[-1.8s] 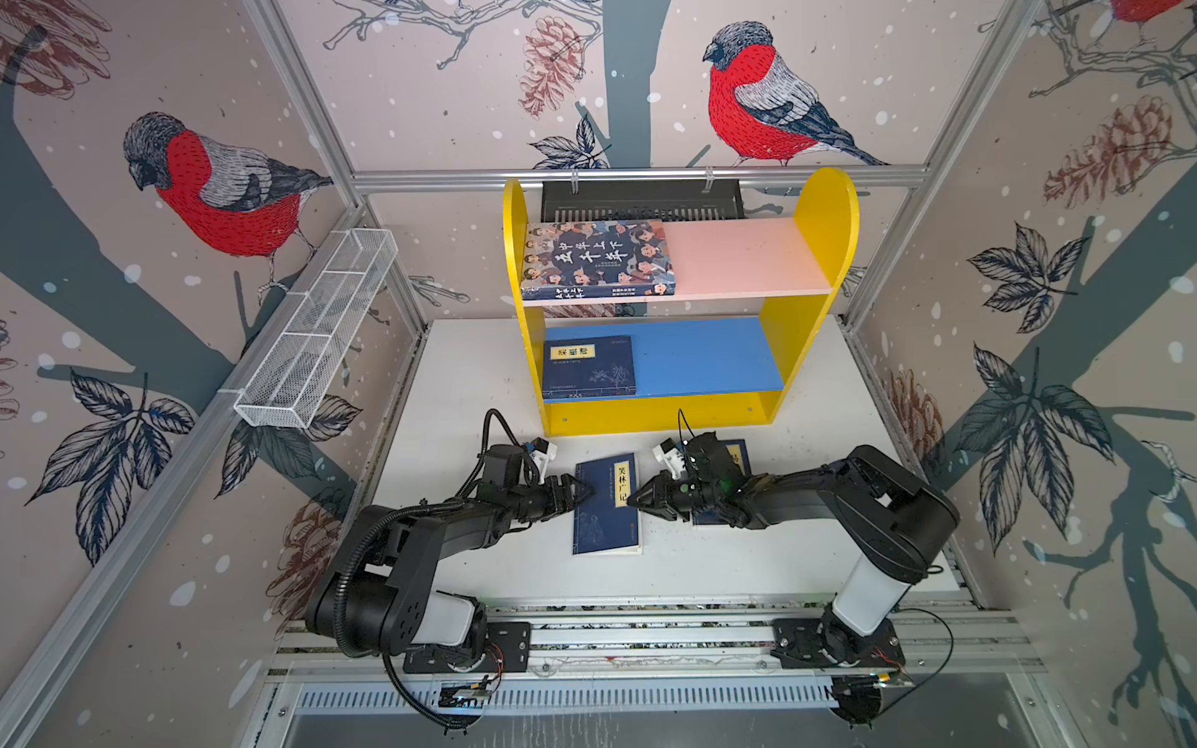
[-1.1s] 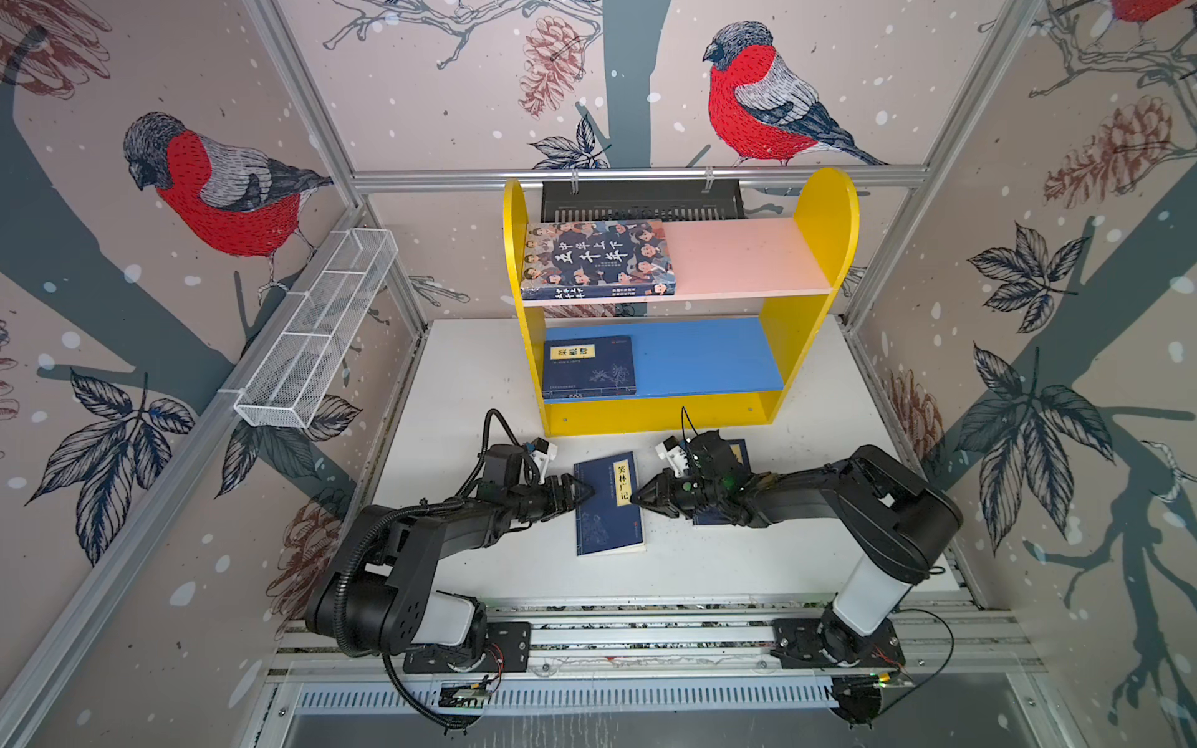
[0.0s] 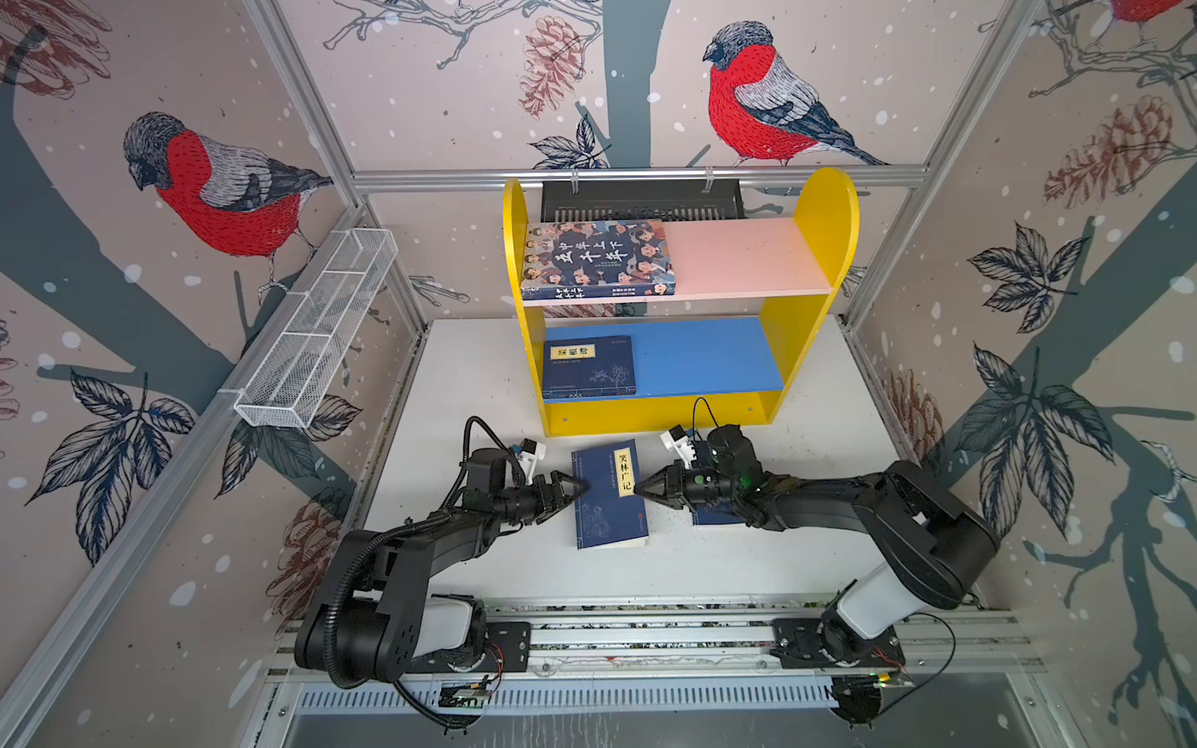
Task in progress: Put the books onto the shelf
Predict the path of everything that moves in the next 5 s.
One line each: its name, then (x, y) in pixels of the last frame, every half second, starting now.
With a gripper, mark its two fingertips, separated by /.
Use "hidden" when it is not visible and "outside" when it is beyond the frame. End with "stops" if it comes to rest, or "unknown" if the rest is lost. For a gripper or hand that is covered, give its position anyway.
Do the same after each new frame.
blue book with long yellow label: (610, 494) (602, 486) (594, 479) (585, 471) (576, 455) (569, 442) (570, 444) (584, 435) (604, 453) (602, 478) (598, 468)
robot's left gripper: (572, 498)/(588, 486) (584, 483)/(587, 480) (581, 473)/(583, 471) (566, 461)/(567, 458) (548, 436)/(549, 433) (546, 436)/(547, 433) (547, 437)/(547, 434) (548, 449)/(553, 430) (558, 453)/(562, 444) (571, 457)/(571, 454) (577, 459)/(578, 459)
robot's right gripper: (635, 490)/(636, 491) (630, 490)/(631, 491) (651, 480)/(664, 490) (645, 494)/(656, 503) (590, 501)/(602, 512) (582, 483)/(589, 495) (584, 468)/(585, 470) (603, 455)/(604, 456) (638, 462)/(639, 462) (639, 491)/(640, 490) (635, 485)/(639, 482)

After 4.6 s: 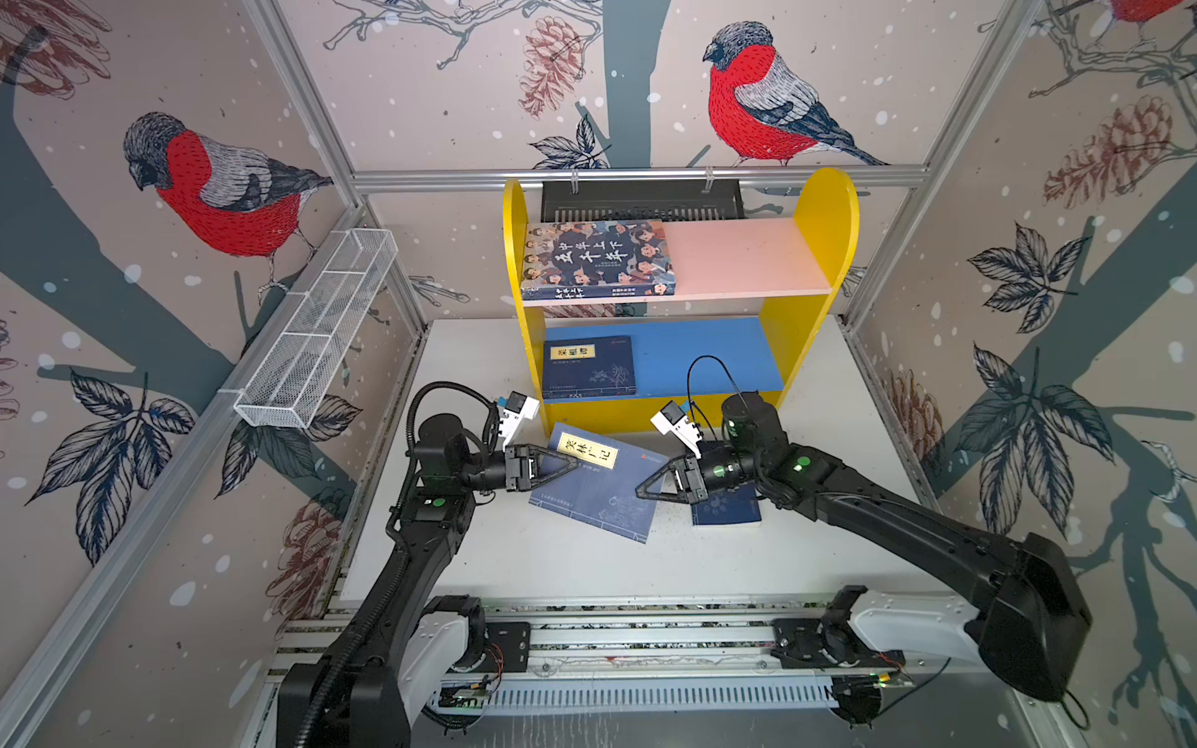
blue book with long yellow label: (600, 482) (598, 464) (593, 450) (595, 430) (624, 384) (615, 371) (609, 363) stops
robot's left gripper: (576, 462)/(576, 462) (576, 454)/(577, 454) (572, 437)/(572, 436) (562, 429)/(563, 425) (541, 423)/(552, 415) (541, 424)/(553, 419) stops
robot's right gripper: (637, 492)/(638, 492) (638, 485)/(643, 483) (636, 475)/(638, 474) (634, 454)/(635, 454) (661, 405)/(661, 405) (647, 386)/(648, 387) (637, 372)/(638, 373) (636, 375)/(643, 381) (646, 361)/(655, 366) (641, 358)/(644, 359) (638, 359)/(640, 360)

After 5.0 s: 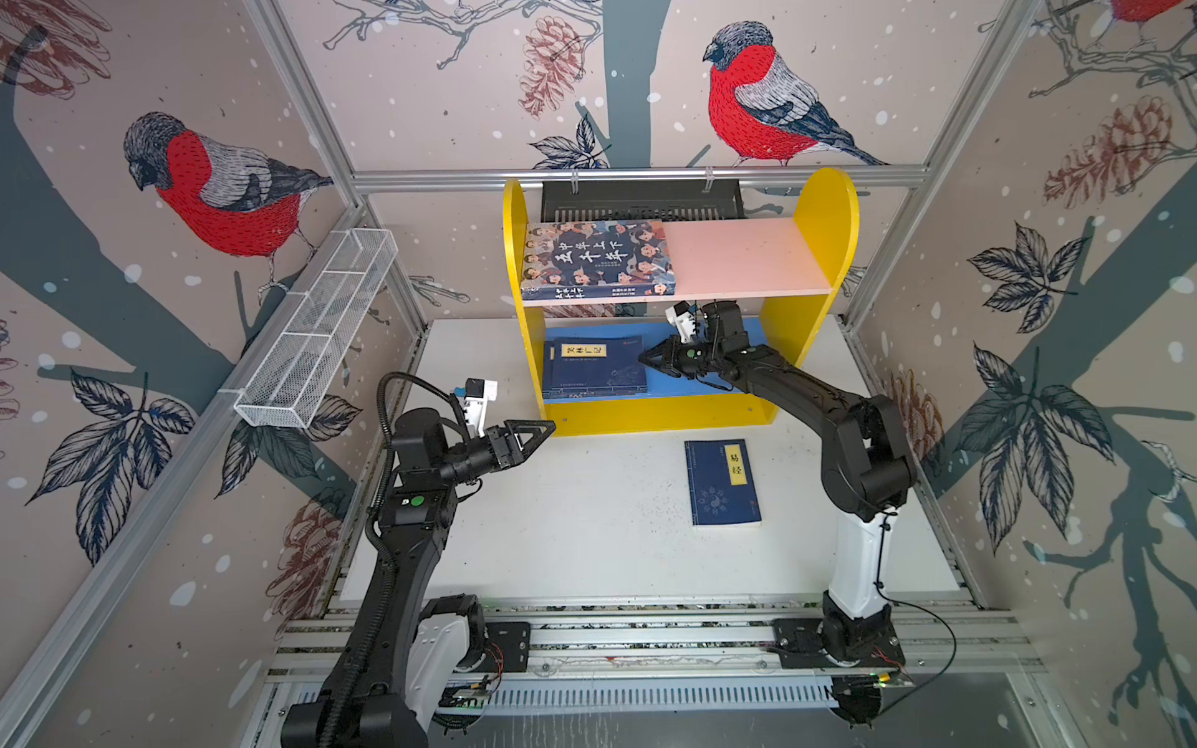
blue book with short yellow label: (722, 481) (722, 481) (722, 481) (722, 481) (722, 481) (722, 481) (722, 481) (722, 481) (721, 481) (695, 484) (662, 491)
robot's left gripper: (540, 430)/(553, 425) (539, 428)/(552, 424) (540, 430)/(553, 425) (541, 431)/(554, 426) (540, 431)/(554, 427) (535, 430)/(553, 428) (545, 442)/(561, 441) (548, 448)/(564, 448) (546, 450)/(563, 450) (548, 456)/(565, 455) (550, 480)/(569, 470)
robot's right gripper: (638, 359)/(640, 360) (631, 357)/(633, 358) (629, 357)/(631, 358) (625, 355)/(631, 358) (634, 355)/(647, 361) (661, 410)/(678, 413) (731, 463)/(753, 475) (752, 462)/(774, 477) (737, 461)/(759, 474) (701, 466)/(723, 474) (662, 490)/(683, 496)

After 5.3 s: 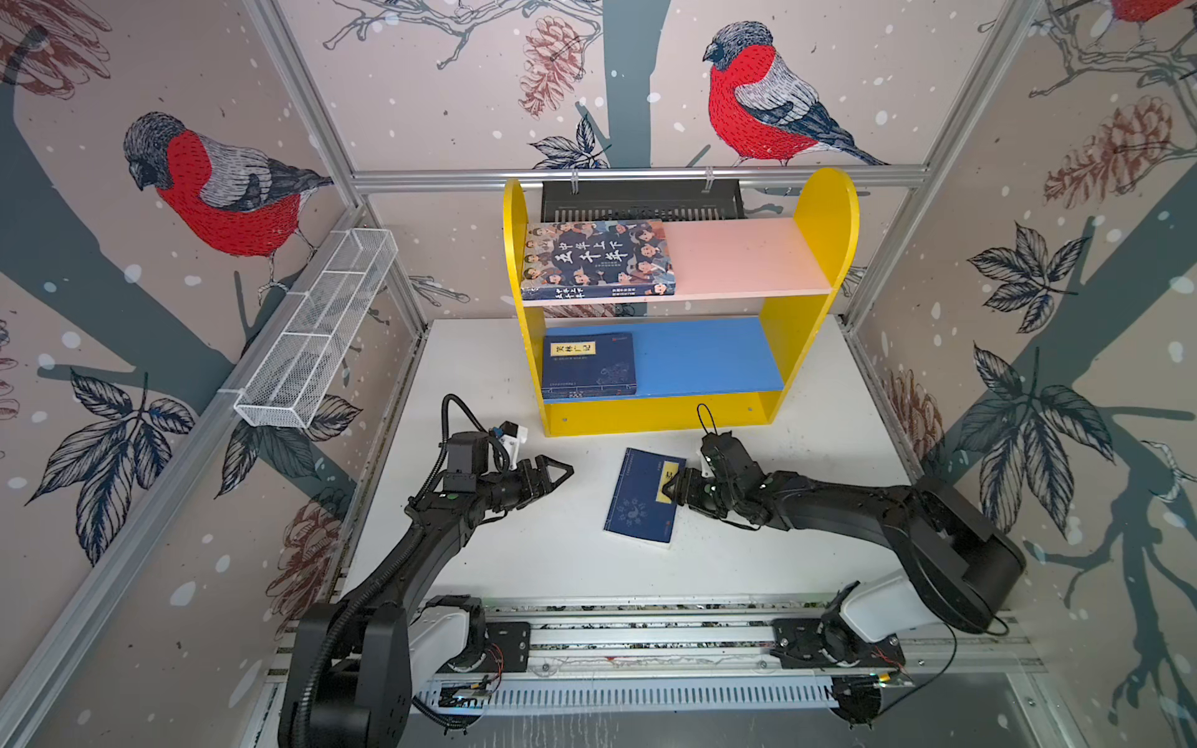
blue book with short yellow label: (645, 496) (630, 497) (618, 497) stops
robot's left gripper: (551, 482)/(572, 470) (560, 493)/(581, 481) (571, 506)/(593, 494) (585, 512)/(606, 502) (581, 505)/(604, 498) (589, 506)/(609, 498) (590, 508)/(609, 500) (585, 510)/(607, 501) (587, 506)/(608, 499) (593, 505)/(609, 497) (598, 500)/(601, 499)
robot's right gripper: (665, 490)/(686, 499) (645, 487)/(665, 494) (633, 492)/(653, 497) (656, 492)/(676, 499) (655, 493)/(675, 500) (637, 493)/(656, 499) (633, 490)/(651, 497) (628, 491)/(648, 497) (632, 496)/(651, 502) (626, 499)/(644, 506) (636, 499)/(655, 506)

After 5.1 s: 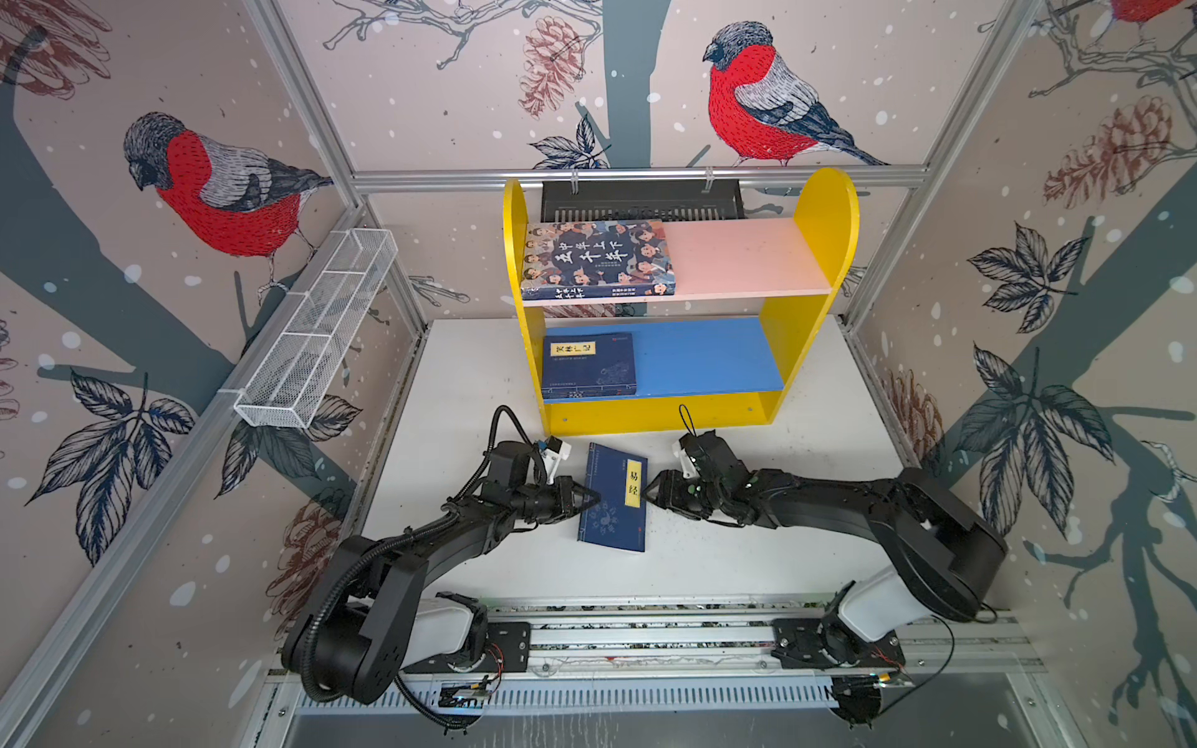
blue book with short yellow label: (613, 497) (615, 492) (623, 459) (614, 421) (607, 403) (606, 400) (603, 406) (608, 403) (628, 429) (651, 462) (639, 480)
robot's left gripper: (597, 499)/(600, 498) (598, 492)/(600, 492) (604, 457)/(606, 458) (598, 422)/(600, 422) (586, 409)/(587, 407) (584, 409)/(585, 407) (582, 415)/(583, 412) (578, 423)/(580, 417) (575, 443)/(583, 440) (579, 444)/(587, 442) (589, 451)/(592, 450)
robot's right gripper: (643, 494)/(663, 502) (679, 473)/(699, 483) (704, 451)/(720, 460) (674, 465)/(684, 471) (622, 478)/(632, 486) (606, 451)/(613, 460) (609, 435)/(613, 443) (611, 433)/(612, 434) (657, 433)/(658, 434) (679, 480)/(680, 479) (670, 494)/(670, 494)

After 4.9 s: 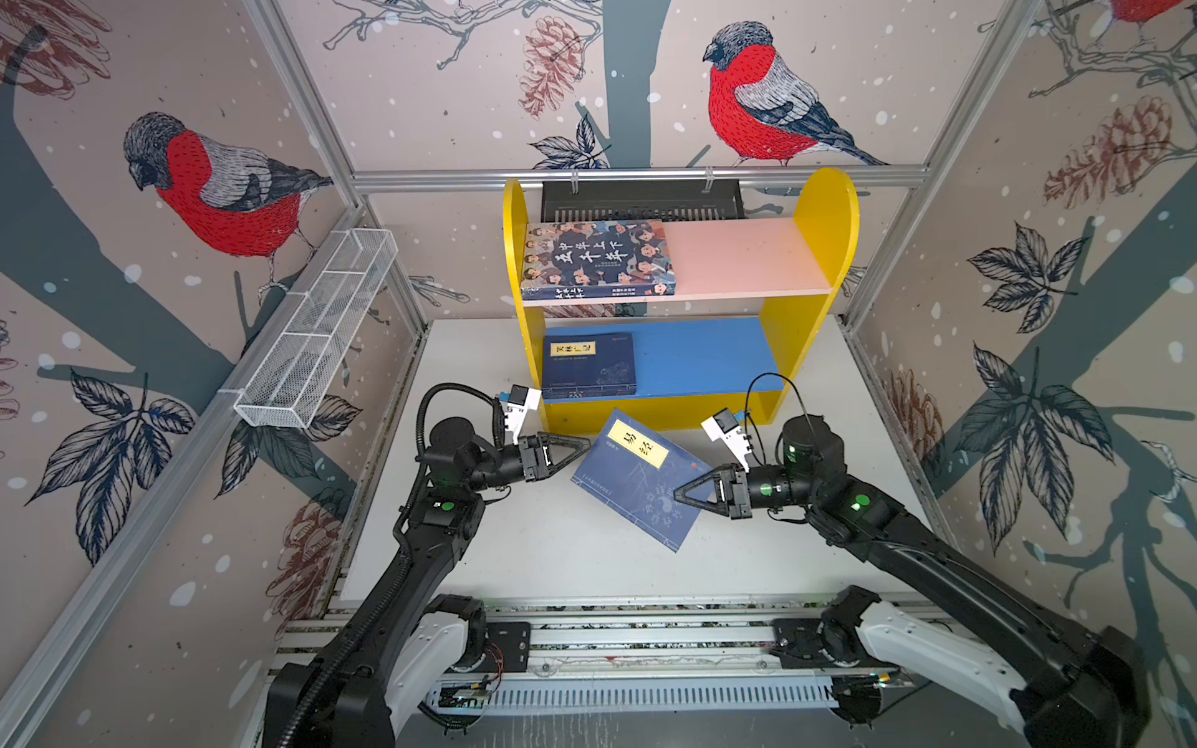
blue book with short yellow label: (645, 481) (623, 479) (617, 467) (614, 441) (617, 424) (623, 401) (627, 372) (617, 362) stops
robot's left gripper: (584, 447)/(589, 444) (593, 453)/(594, 453) (589, 445)/(590, 445) (581, 422)/(581, 421) (577, 419)/(578, 418) (538, 414)/(556, 405) (542, 421)/(559, 414) (543, 426)/(560, 418) stops
robot's right gripper: (675, 494)/(676, 493) (657, 489)/(657, 488) (654, 474)/(660, 472) (651, 461)/(654, 461) (643, 448)/(644, 448) (671, 403)/(672, 404) (655, 382)/(656, 383) (643, 371)/(643, 372) (637, 362)/(641, 367) (642, 361)/(651, 368) (651, 358)/(660, 363)

